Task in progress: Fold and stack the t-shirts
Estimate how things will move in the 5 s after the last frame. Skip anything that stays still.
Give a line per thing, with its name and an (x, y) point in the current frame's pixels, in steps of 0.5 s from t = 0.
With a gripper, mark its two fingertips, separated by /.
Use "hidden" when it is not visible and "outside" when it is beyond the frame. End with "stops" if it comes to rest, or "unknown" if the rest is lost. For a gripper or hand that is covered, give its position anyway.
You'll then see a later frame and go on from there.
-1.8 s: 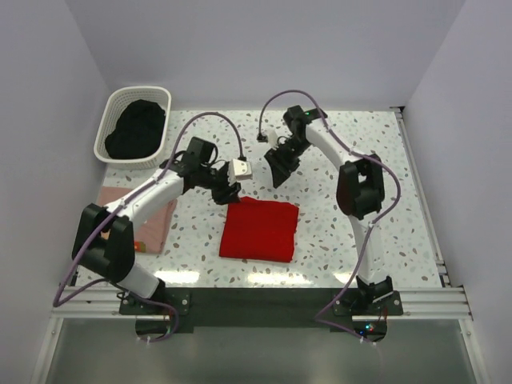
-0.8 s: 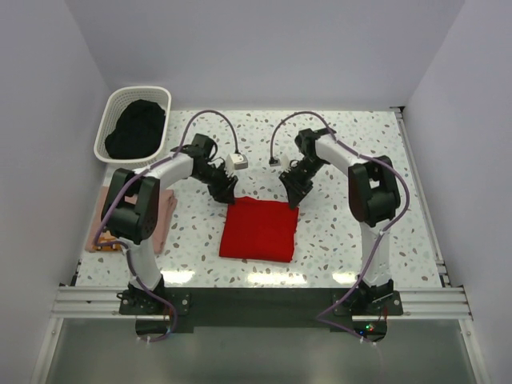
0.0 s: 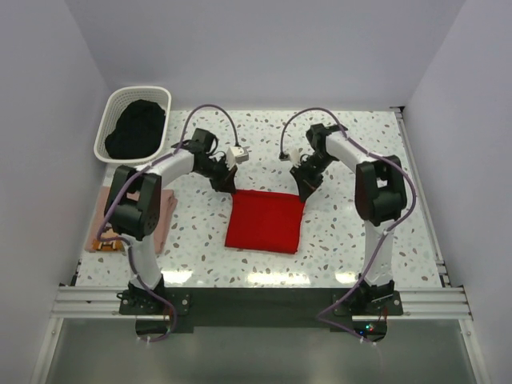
red folded t-shirt: (266, 221) (269, 211) (270, 205) stops
robot's left gripper: (236, 191)/(236, 191) (238, 181)/(238, 182) (232, 164)/(245, 178) (251, 224)/(259, 225) (240, 220)/(247, 223) (250, 190)/(258, 196) (239, 186)/(249, 193) (187, 168)/(204, 177) (180, 196)/(197, 197) stops
robot's right gripper: (302, 201)/(302, 201) (301, 185)/(301, 184) (293, 177)/(308, 171) (277, 220)/(288, 227) (288, 211)/(297, 220) (281, 184)/(290, 190) (288, 182)/(296, 189) (266, 212)/(275, 193) (242, 239)/(244, 226) (235, 237)/(236, 229) (232, 231)/(233, 223)

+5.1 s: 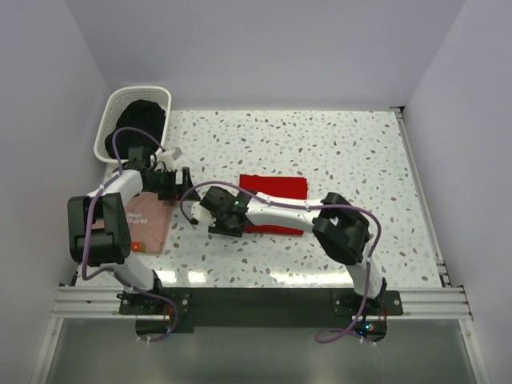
red folded t-shirt: (272, 205) (273, 204) (275, 203) (277, 203) (273, 205) (263, 214) (228, 215) (187, 213) (163, 209) (158, 208) (157, 208)
robot's left gripper: (183, 198)/(200, 198) (194, 206)/(210, 206) (219, 203)/(229, 196) (238, 206)/(246, 194) (243, 207)/(250, 194) (244, 209)/(245, 208) (214, 205)/(215, 205) (173, 200)/(174, 200) (155, 194)/(156, 194) stops
robot's right gripper: (234, 232)/(235, 224) (239, 226)/(239, 225) (245, 222)/(245, 222) (248, 224)/(248, 224) (242, 221)/(242, 221) (229, 225)/(229, 225) (232, 229)/(239, 202) (258, 223)/(269, 199) (260, 225)/(271, 200) stops

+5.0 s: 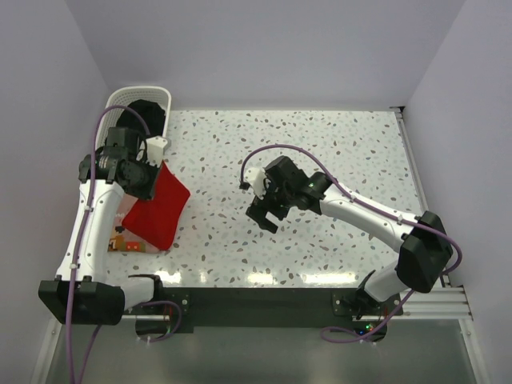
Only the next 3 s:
red folded t-shirt: (157, 208) (148, 209) (142, 210) (138, 214) (134, 218) stops
robot's left gripper: (152, 195)/(152, 195) (140, 193)/(140, 194) (126, 194)/(126, 195) (115, 201)/(117, 202) (86, 175)/(114, 187) (145, 133)/(170, 151) (220, 152)/(239, 170)
robot's right gripper: (261, 227)/(271, 202) (261, 227)/(271, 202) (261, 228)/(272, 203) (262, 231)/(272, 207) (269, 224)/(281, 202) (288, 199)/(306, 182) (321, 198)/(344, 191)

